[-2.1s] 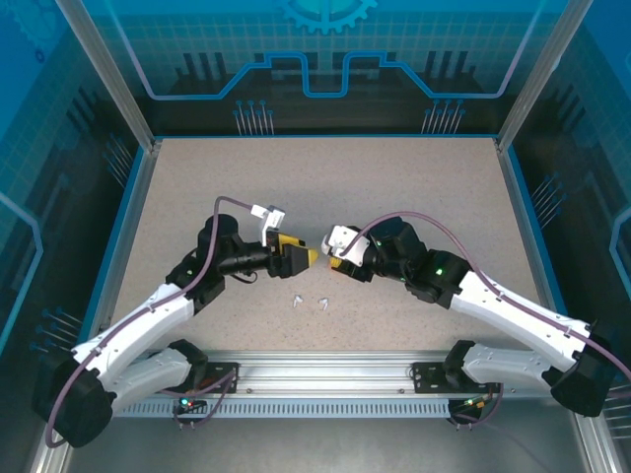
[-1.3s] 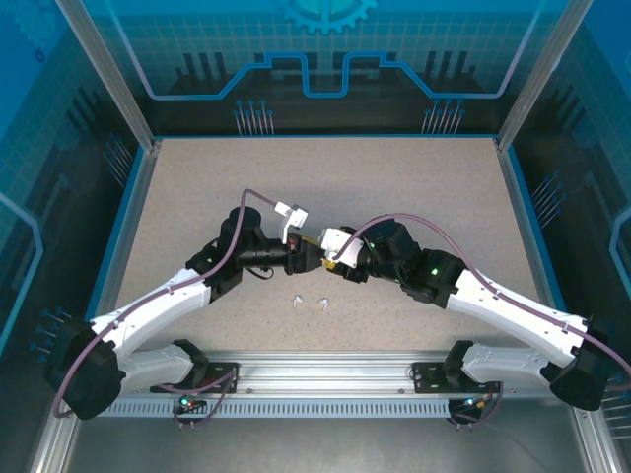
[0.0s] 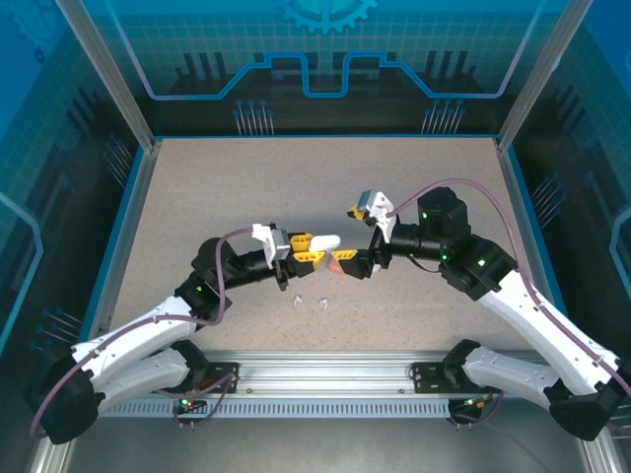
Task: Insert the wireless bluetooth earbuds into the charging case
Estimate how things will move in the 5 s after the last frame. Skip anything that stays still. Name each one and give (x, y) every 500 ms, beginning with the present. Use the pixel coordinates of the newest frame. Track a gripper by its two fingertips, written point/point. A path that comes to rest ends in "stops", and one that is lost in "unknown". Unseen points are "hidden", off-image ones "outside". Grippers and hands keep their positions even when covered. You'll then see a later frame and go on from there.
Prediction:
white charging case: (324, 242) (324, 241) (323, 239) (320, 238) (306, 242) (293, 246) (282, 249) stops
robot's left gripper: (322, 245)/(324, 252) (321, 243)/(323, 251) (320, 241)/(323, 248) (321, 243)/(324, 250) (311, 244)/(314, 251) (288, 251)/(292, 257) (281, 255)/(285, 261) stops
robot's right gripper: (334, 253)/(349, 215) (331, 246)/(346, 215) (333, 241)/(346, 214) (334, 232)/(349, 206) (347, 229)/(363, 208) (335, 280)/(349, 273) (301, 293)/(312, 286) (292, 299)/(301, 292) (292, 301)/(301, 295) stops

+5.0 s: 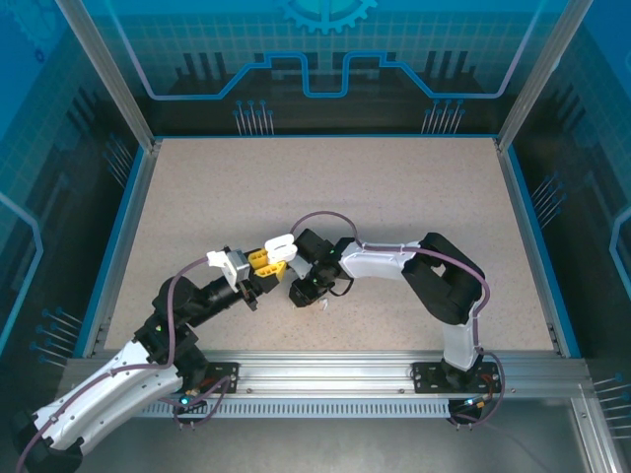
white charging case: (281, 249) (282, 249) (297, 247) (309, 249) stops
white earbud: hidden hidden (338, 240) (326, 243) (319, 244) (312, 245) (305, 245) (303, 245) stops
robot's left gripper: (280, 255)/(284, 261) (281, 255)/(285, 261) (295, 254)/(299, 259) (307, 256)/(310, 260) stops
robot's right gripper: (296, 302)/(301, 299) (309, 288)/(314, 284) (341, 242)/(346, 236) (329, 246)/(333, 238) (315, 247)/(320, 240) (313, 245)/(318, 237) (308, 244)/(312, 237) (307, 244)/(312, 237) (305, 243)/(310, 236) (302, 246)/(307, 238) (300, 254)/(307, 241)

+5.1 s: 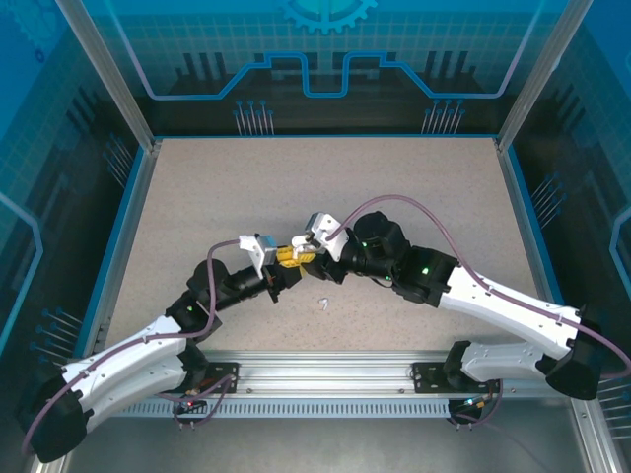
white charging case: (305, 246) (303, 243) (300, 241) (299, 241) (293, 241) (292, 241) (292, 242) (295, 243) (306, 244) stops
white earbud: (300, 248) (297, 248) (294, 247) (292, 248) (287, 248) (286, 248) (286, 249) (289, 249) (300, 250) stops
white earbud: (323, 304) (323, 304) (323, 304) (323, 304) (323, 304) (323, 304) hidden hidden hidden (385, 289) hidden
robot's left gripper: (304, 254)/(307, 259) (302, 249)/(305, 255) (300, 248)/(303, 254) (298, 247)/(301, 254) (293, 247)/(296, 254) (292, 247)/(295, 254) (292, 247)/(296, 254) (294, 248)/(297, 255) (305, 251)/(308, 257) (305, 252)/(309, 257) (300, 252)/(303, 258)
robot's right gripper: (301, 256)/(309, 240) (339, 227)/(357, 209) (348, 265)/(365, 261) (316, 299)/(332, 295) (313, 300)/(328, 295) (318, 305)/(330, 300) (321, 303)/(329, 300) (333, 276)/(340, 272) (351, 249)/(357, 242) (358, 240)/(366, 232) (387, 286)/(398, 284)

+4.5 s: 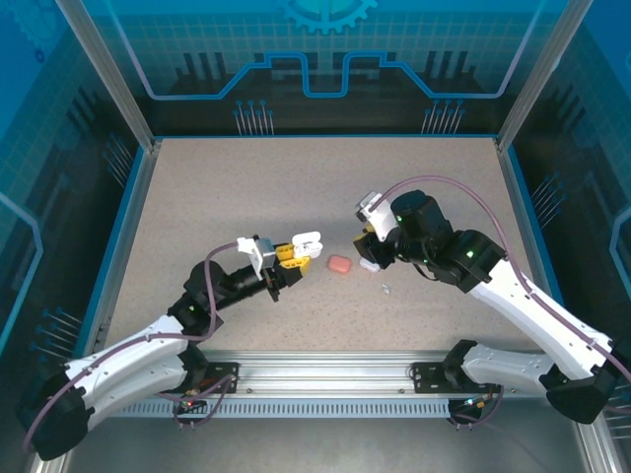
white earbud: (385, 289) hidden hidden hidden hidden (400, 286) hidden hidden (399, 286) stops
robot's right gripper: (358, 240)/(365, 232) (387, 285)/(398, 283) (380, 292)/(392, 291) (388, 292)/(400, 290) (401, 288)/(414, 287) (398, 280)/(412, 282) (396, 284)/(407, 285) (399, 283)/(404, 283) (399, 280)/(403, 281) (397, 280)/(402, 280) (392, 283)/(400, 283)

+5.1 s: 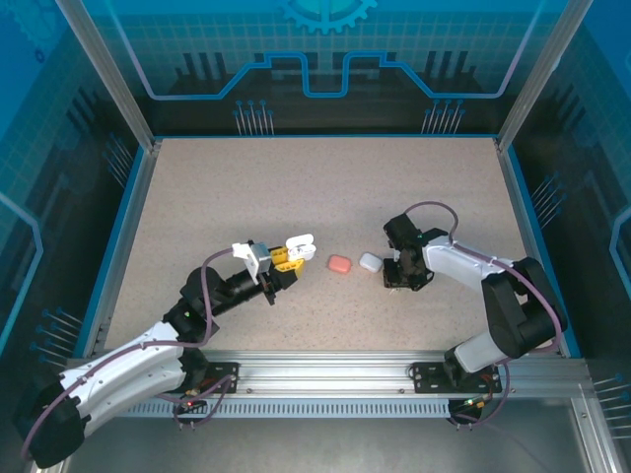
white earbud: (394, 289) (393, 289) hidden hidden (384, 287) (383, 287) (395, 312) hidden hidden hidden hidden
robot's right gripper: (390, 283)/(399, 283) (387, 285)/(404, 285) (382, 291)/(399, 292) (369, 282)/(385, 282) (371, 280)/(386, 279) (370, 283)/(383, 282) (369, 286)/(383, 284) (374, 280)/(394, 277) (390, 312)/(412, 312) (383, 328)/(402, 327) (377, 321)/(395, 320)

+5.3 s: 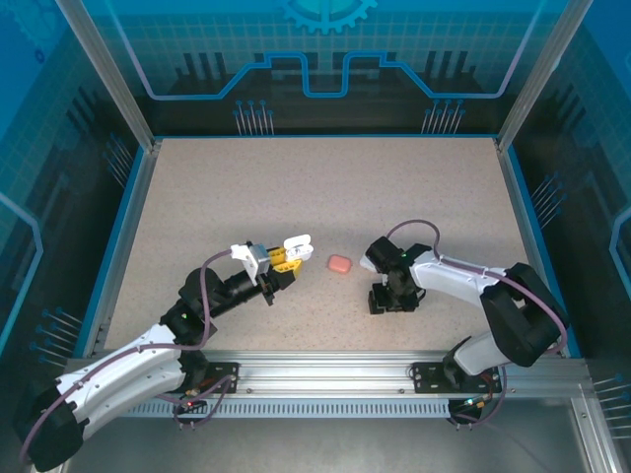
white charging case: (298, 248) (298, 248) (297, 248) (297, 248) (297, 248) (300, 249) (308, 252) (315, 253) (319, 253) (324, 252) (326, 252)
white earbud: (292, 254) (292, 254) (291, 254) (291, 254) (291, 254) (294, 255) (303, 256) (309, 256) (314, 256) (319, 255) (320, 255)
white earbud: hidden (376, 298) hidden hidden hidden hidden hidden hidden hidden (334, 247) (334, 247)
robot's left gripper: (296, 254)/(300, 260) (296, 255)/(300, 261) (295, 255)/(299, 261) (295, 255)/(299, 261) (295, 255)/(298, 261) (295, 255)/(298, 261) (301, 257)/(304, 262) (317, 258)/(320, 263) (324, 258)/(327, 263) stops
robot's right gripper: (377, 311)/(395, 310) (363, 293)/(380, 292) (373, 289)/(388, 289) (377, 298)/(390, 298) (376, 299)/(386, 299) (375, 298)/(383, 298) (379, 277)/(387, 275) (366, 250)/(372, 244) (343, 249)/(349, 242) stops

